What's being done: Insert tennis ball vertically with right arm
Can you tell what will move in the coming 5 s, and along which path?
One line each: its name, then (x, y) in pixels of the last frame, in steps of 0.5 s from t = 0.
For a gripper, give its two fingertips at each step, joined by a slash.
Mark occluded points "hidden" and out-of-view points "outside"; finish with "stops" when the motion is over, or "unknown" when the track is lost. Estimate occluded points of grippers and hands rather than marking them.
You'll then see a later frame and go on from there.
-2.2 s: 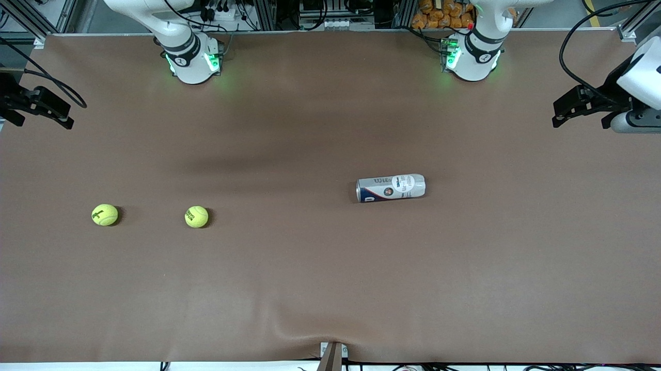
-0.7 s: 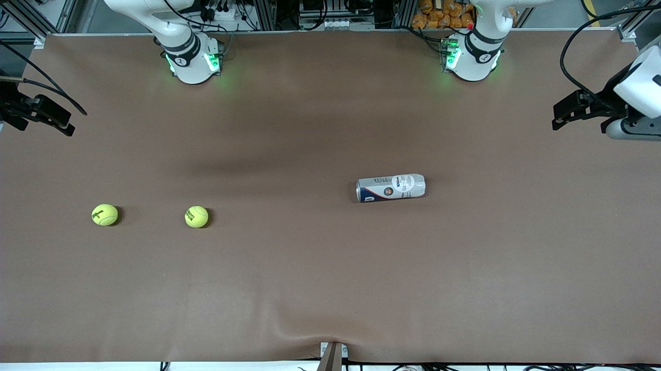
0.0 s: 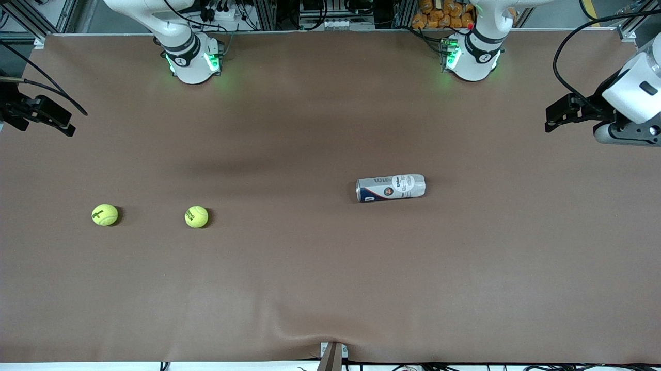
robot's left gripper: (548, 129)/(593, 132) (537, 135)/(580, 139) (518, 139)/(561, 144) (502, 143)/(543, 150) (450, 153)/(486, 165) (393, 162)/(421, 179) (389, 171)/(410, 194) (397, 174)/(410, 199) (400, 174)/(408, 200) stops
robot's right gripper: (29, 128)/(72, 133) (29, 128)/(72, 133) (29, 128)/(72, 133) (38, 140)/(81, 145) (73, 162)/(113, 165) (78, 163)/(117, 165) stops

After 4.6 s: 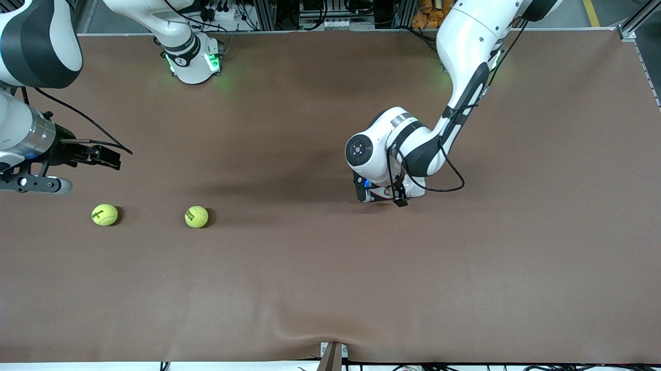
tennis ball can: (390, 188) (390, 188) (391, 189) (391, 190) (391, 190) (391, 190) (391, 191) (391, 191) (386, 191) (380, 191) (349, 193)
robot's left gripper: (400, 172)/(406, 198) (400, 174)/(406, 199) (398, 173)/(404, 198) (404, 178)/(408, 202) (404, 178)/(408, 202) (404, 179)/(407, 204) (403, 179)/(406, 204) (404, 181)/(407, 203) (404, 182)/(407, 202) (398, 183)/(399, 202) (357, 181)/(359, 200)
robot's right gripper: (78, 163)/(117, 166) (79, 164)/(118, 166) (79, 164)/(118, 166) (79, 164)/(118, 166) (79, 164)/(118, 166) (93, 167)/(130, 169) (111, 181)/(146, 183) (124, 190)/(157, 192) (135, 199)/(167, 201) (144, 205)/(175, 208) (161, 210)/(189, 214)

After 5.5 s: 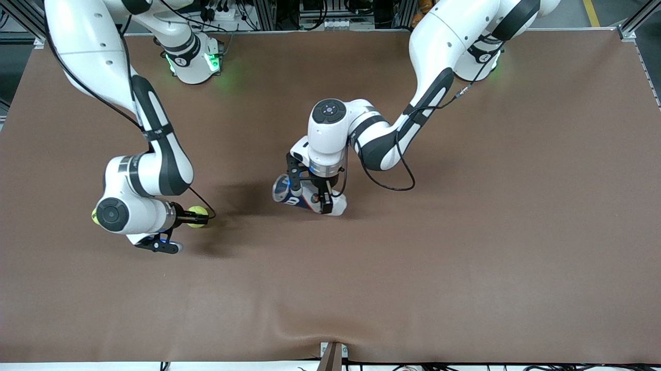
tennis ball can: (310, 196) (276, 186) (261, 182) (271, 186) (280, 189) stops
yellow tennis ball: (196, 216) (196, 216) (195, 214) (179, 213) (168, 207) (207, 189) (245, 178) (268, 180) (280, 189) (285, 195) (286, 197)
robot's left gripper: (319, 193)/(324, 212) (282, 188)/(289, 206) (261, 183)/(270, 201) (266, 187)/(276, 205) (277, 190)/(287, 207) stops
robot's right gripper: (176, 213)/(203, 218) (181, 214)/(206, 219) (188, 213)/(206, 215) (169, 210)/(190, 212) (158, 206)/(180, 210) (198, 186)/(221, 192) (240, 171)/(262, 176) (260, 174)/(282, 180) (254, 177)/(283, 186) (247, 177)/(278, 186) (180, 192)/(212, 200)

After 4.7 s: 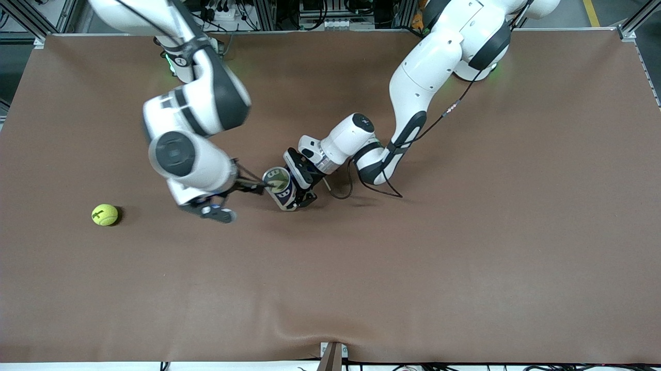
yellow tennis ball: (104, 214) (104, 214) (104, 214) (104, 214) (104, 213) (102, 212) (98, 213) (93, 213) (133, 208) (176, 201) (241, 183)
robot's right gripper: (225, 180)/(256, 189) (146, 201)/(178, 207) (85, 215)/(118, 217) (65, 226)/(97, 225) (76, 224)/(106, 223) (85, 219)/(113, 219) (93, 212)/(117, 212) (86, 214)/(107, 214) (112, 207)/(135, 211) (170, 198)/(192, 205) (232, 179)/(253, 188)

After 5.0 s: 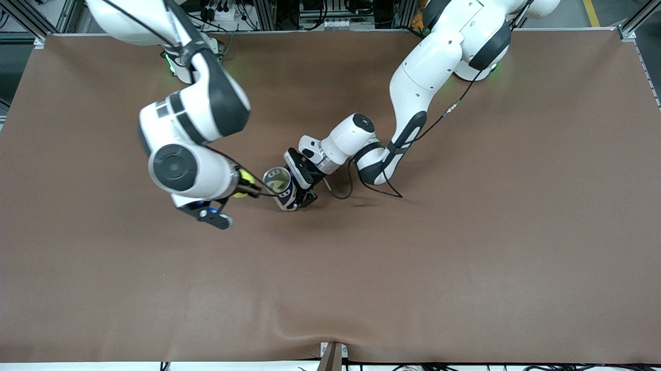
yellow tennis ball: (241, 183) (273, 179) (276, 181) (278, 180) (277, 179) (277, 179) (279, 184) (282, 189) stops
robot's right gripper: (231, 179)/(252, 188) (260, 171)/(280, 180) (262, 174)/(283, 184) (258, 172)/(287, 185) (245, 166)/(275, 180) (248, 165)/(279, 178) (250, 168)/(279, 181) (232, 163)/(264, 175) (156, 159)/(193, 171) (69, 164)/(110, 177) (28, 174)/(73, 184)

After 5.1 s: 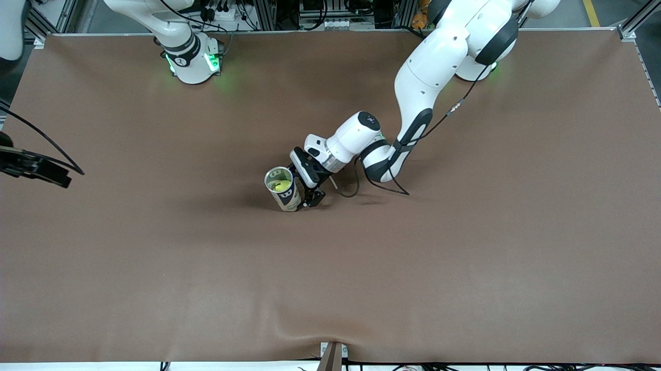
robot's left gripper: (284, 184)/(297, 207) (306, 178)/(320, 200) (339, 179)/(356, 200) (366, 192)/(388, 212) (391, 195)/(419, 211) (400, 187)/(433, 200) (418, 176)/(456, 186) (447, 180)/(488, 188) (486, 169)/(528, 172) (534, 156)/(578, 155) (544, 121)/(591, 120)
robot's right gripper: (22, 174)/(67, 183) (8, 172)/(51, 183) (3, 162)/(47, 172) (23, 141)/(67, 147) (59, 148)/(97, 152) (72, 151)/(108, 155) (49, 149)/(89, 153) (48, 143)/(86, 146) stops

